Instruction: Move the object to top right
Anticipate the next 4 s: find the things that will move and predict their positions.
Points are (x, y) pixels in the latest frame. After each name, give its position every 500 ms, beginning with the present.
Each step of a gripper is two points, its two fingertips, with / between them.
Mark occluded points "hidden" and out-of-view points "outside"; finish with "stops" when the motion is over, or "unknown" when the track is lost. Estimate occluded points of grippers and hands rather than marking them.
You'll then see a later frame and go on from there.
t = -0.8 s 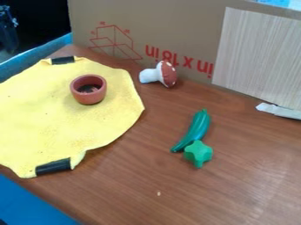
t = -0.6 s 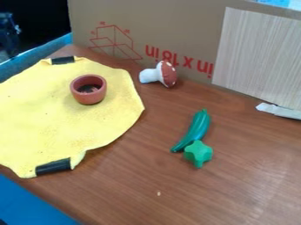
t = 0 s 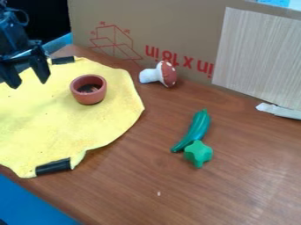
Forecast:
terracotta pot: (88, 89) (88, 89) (88, 89) (89, 89) (92, 89) (101, 80) (136, 80) (159, 84) (181, 88)
robot gripper: (16, 88)/(44, 83) (39, 88)/(68, 82) (56, 93)/(84, 88) (66, 95)/(89, 90) (72, 95)/(86, 90) (80, 87)/(91, 82) (115, 86)/(128, 82) (138, 89)/(150, 85) (160, 92)/(173, 88)

